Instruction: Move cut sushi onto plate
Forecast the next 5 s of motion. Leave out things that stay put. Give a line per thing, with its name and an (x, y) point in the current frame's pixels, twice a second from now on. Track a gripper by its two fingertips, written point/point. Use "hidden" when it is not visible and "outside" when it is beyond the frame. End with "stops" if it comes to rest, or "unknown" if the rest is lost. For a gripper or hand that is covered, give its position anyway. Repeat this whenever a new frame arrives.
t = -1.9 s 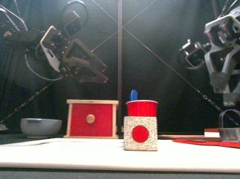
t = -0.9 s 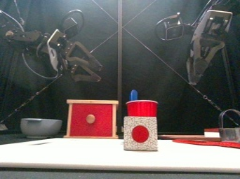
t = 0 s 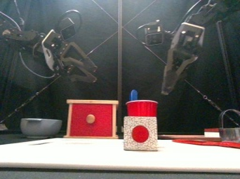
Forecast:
sushi piece with green center: hidden hidden hidden hidden hidden hidden (185, 109) (176, 127) (173, 131) (169, 131) (171, 132)
robot's left gripper: (94, 77)/(94, 68) (83, 78)/(82, 69) (81, 76)/(80, 67) (80, 78)/(79, 69) (79, 80)/(78, 72) stops
robot's right gripper: (165, 80)/(163, 90) (133, 98)/(134, 104) (132, 107)/(134, 111) (134, 117)/(136, 120) (134, 125)/(136, 126) (143, 119)/(144, 121) (180, 100)/(182, 104) (169, 125)/(179, 126) (166, 127)/(177, 128) (162, 125)/(174, 127) (161, 126)/(177, 129)

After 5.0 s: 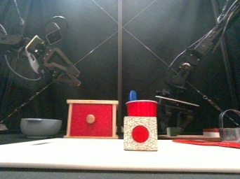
sushi piece with green center: hidden hidden hidden hidden hidden hidden (153, 115) (181, 120) (178, 129) (175, 131) (175, 132)
robot's left gripper: (79, 81)/(78, 73) (79, 81)/(78, 73) (79, 81)/(78, 72) (79, 81)/(78, 73) (77, 84)/(76, 75) (77, 85)/(76, 76) stops
robot's right gripper: (161, 126)/(177, 129) (172, 104)/(185, 108) (168, 81)/(171, 91) (139, 96)/(138, 105) (134, 107)/(134, 114) (136, 124)/(135, 127) (146, 115)/(146, 118) (182, 115)/(187, 117) (171, 125)/(181, 127) (167, 127)/(183, 130) (174, 106)/(187, 110)

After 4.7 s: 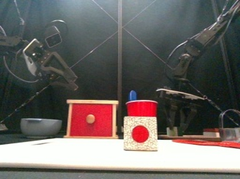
sushi piece with red center: hidden hidden hidden hidden hidden hidden hidden hidden (186, 123) (188, 131) (189, 132)
robot's right gripper: (166, 123)/(182, 126) (184, 93)/(191, 101) (143, 92)/(145, 102) (140, 100)/(137, 110) (137, 109)/(134, 116) (138, 118)/(135, 123) (146, 117)/(144, 120) (184, 108)/(189, 110) (181, 117)/(189, 118) (179, 125)/(190, 126) (177, 117)/(189, 119)

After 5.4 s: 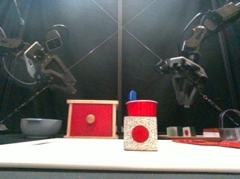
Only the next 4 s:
sushi piece with red center: (141, 133) (141, 133) (141, 133) (140, 133) (148, 132) (171, 131) (194, 130) (195, 132) (195, 132)
robot's left gripper: (75, 89)/(74, 81) (75, 89)/(75, 80) (75, 88)/(76, 80) (75, 89)/(75, 80) (75, 89)/(75, 80) (75, 89)/(75, 80) (75, 89)/(75, 80) (75, 89)/(75, 80) (77, 87)/(77, 77)
robot's right gripper: (177, 96)/(186, 102) (173, 89)/(173, 99) (145, 96)/(142, 106) (142, 114)/(139, 120) (148, 109)/(146, 113) (184, 106)/(190, 107) (188, 124)/(196, 125) (183, 118)/(195, 120) (174, 81)/(179, 89)

